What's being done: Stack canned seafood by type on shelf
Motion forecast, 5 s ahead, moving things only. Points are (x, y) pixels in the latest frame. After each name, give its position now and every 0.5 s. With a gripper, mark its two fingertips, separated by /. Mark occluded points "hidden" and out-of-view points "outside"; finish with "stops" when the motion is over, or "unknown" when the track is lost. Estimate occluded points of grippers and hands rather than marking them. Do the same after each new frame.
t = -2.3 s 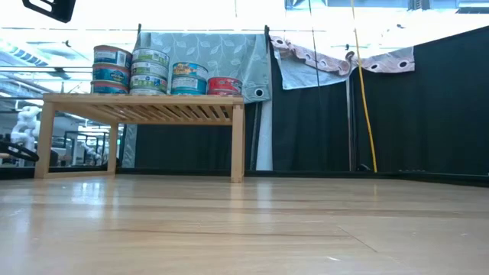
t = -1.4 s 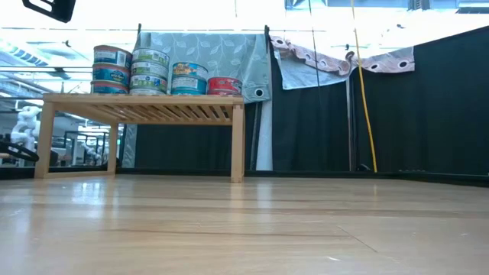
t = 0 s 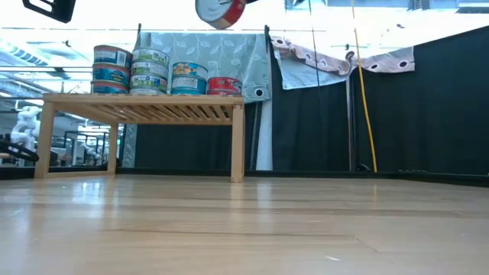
red seafood can: (220, 6) (222, 29) (222, 49) (221, 57) (222, 56) (223, 60) (222, 66) (225, 71) stops
robot's left gripper: outside (81, 8)/(79, 7) (64, 3)/(61, 1) outside outside outside outside outside outside (128, 12)/(127, 11) (178, 22)/(178, 21)
robot's right gripper: outside/(237, 6) (223, 25)/(230, 32) (220, 46)/(227, 53) (221, 56)/(228, 64) (220, 48)/(227, 56) (222, 54)/(229, 63) (220, 59)/(229, 69) (224, 64)/(239, 77) (224, 60)/(243, 72) (258, 4)/(263, 15) (310, 11)/(309, 12)

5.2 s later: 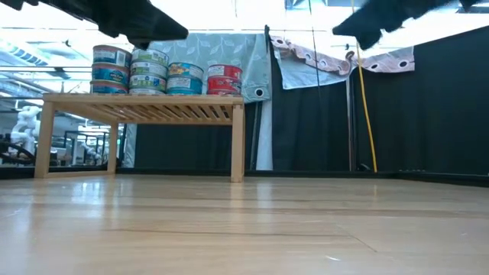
robot's left gripper: (186, 32)/(186, 32) (191, 69)/(191, 68) (169, 87)/(168, 87) (144, 87)/(143, 87) (131, 72)/(130, 71) (122, 69)/(121, 68) (113, 60)/(113, 60) (109, 47)/(109, 46) (110, 48)/(109, 48) (116, 57)/(115, 57) (116, 57)/(115, 57)
robot's right gripper: (329, 29)/(329, 30) (359, 61)/(359, 61) (373, 83)/(373, 83) (374, 82)/(374, 82) (383, 66)/(383, 66) (382, 68)/(382, 68) (381, 74)/(381, 74) stops

